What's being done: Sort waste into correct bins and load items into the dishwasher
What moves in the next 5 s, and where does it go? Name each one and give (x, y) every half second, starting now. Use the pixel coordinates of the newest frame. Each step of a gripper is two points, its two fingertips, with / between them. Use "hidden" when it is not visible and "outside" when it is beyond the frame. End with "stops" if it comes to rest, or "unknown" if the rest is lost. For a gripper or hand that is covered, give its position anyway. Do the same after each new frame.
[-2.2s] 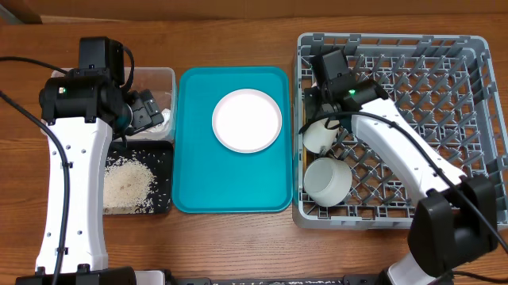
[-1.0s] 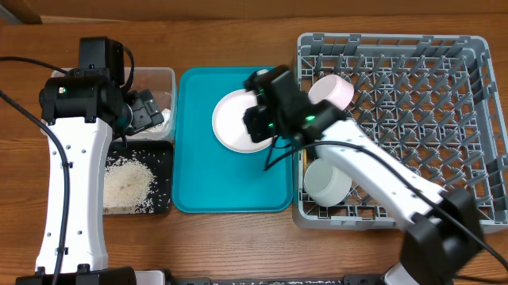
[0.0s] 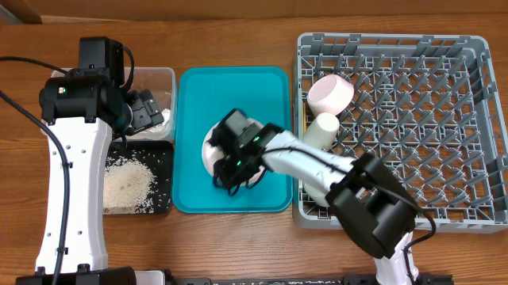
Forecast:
pale pink plate: (236, 150) (230, 165) (230, 165) (230, 165) (230, 165) (230, 165) (230, 165) (230, 161) (326, 117) (377, 102) (382, 114)
robot's right gripper: (215, 186)/(224, 181) (223, 186)/(233, 181) (250, 157)/(262, 152) (258, 155)/(270, 150) (260, 157)/(271, 154) (262, 161)/(271, 158) (263, 161)/(269, 159) (264, 155)/(264, 155) (383, 72)/(384, 72) (451, 94)/(451, 94) (422, 101)/(422, 101)

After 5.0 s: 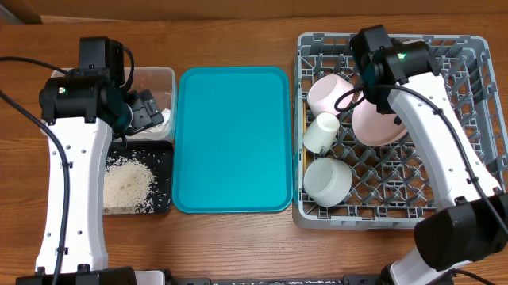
pale pink plate: (382, 114) (385, 116) (391, 120) (393, 121) (394, 120) (394, 119) (403, 107) (420, 89) (391, 92) (380, 107) (378, 116)
robot's right gripper: (422, 101)/(422, 101) (412, 97)/(415, 97) (405, 97)/(410, 97) (436, 112)/(443, 116) (435, 130)/(443, 137) (423, 135)/(429, 141) (419, 143)/(419, 144) (468, 108)/(468, 108) (439, 113)/(439, 113) (419, 124)/(419, 124) (408, 126)/(419, 129)

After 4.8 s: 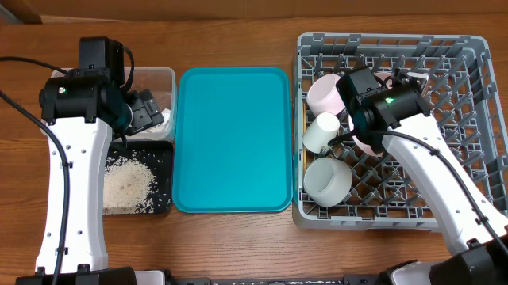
pale pink plate: (375, 114) (382, 119) (386, 120) (385, 120) (384, 119) (382, 119) (367, 113) stops
robot's right gripper: (413, 127)/(414, 127) (405, 117)/(421, 122) (426, 110)/(431, 113) (469, 118)/(469, 118) (430, 119)/(430, 119) (421, 116)/(421, 116) (399, 104)/(402, 106) (392, 84)/(403, 90) (346, 89)/(383, 90) (347, 89)/(384, 90) (362, 95)/(405, 91)

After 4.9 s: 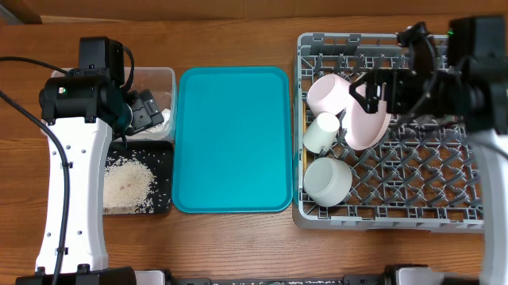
robot's left gripper: (108, 138)/(151, 117) (108, 138)/(151, 117) (108, 138)/(151, 117) (108, 138)/(151, 117) (108, 138)/(151, 117) (108, 138)/(151, 117) (108, 138)/(151, 117) (108, 138)/(151, 117) (108, 138)/(151, 117) (109, 137)/(152, 117) (126, 140)/(177, 126)
robot's right gripper: (353, 91)/(392, 90) (395, 162)/(452, 141) (410, 216)/(471, 190) (365, 188)/(414, 160) (342, 177)/(383, 152) (346, 170)/(386, 154) (347, 170)/(388, 157) (360, 163)/(401, 158) stops

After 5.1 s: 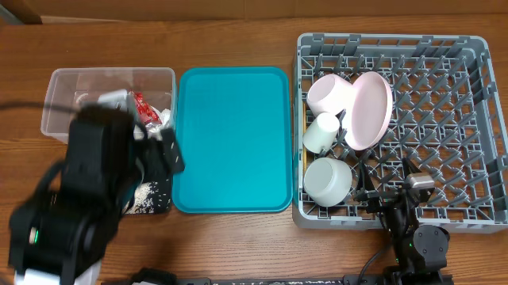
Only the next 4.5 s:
robot's left gripper: (122, 152)/(174, 138) (119, 213)/(166, 201) (135, 157)/(175, 155) (148, 167)/(184, 164) (144, 168)/(185, 167) stops

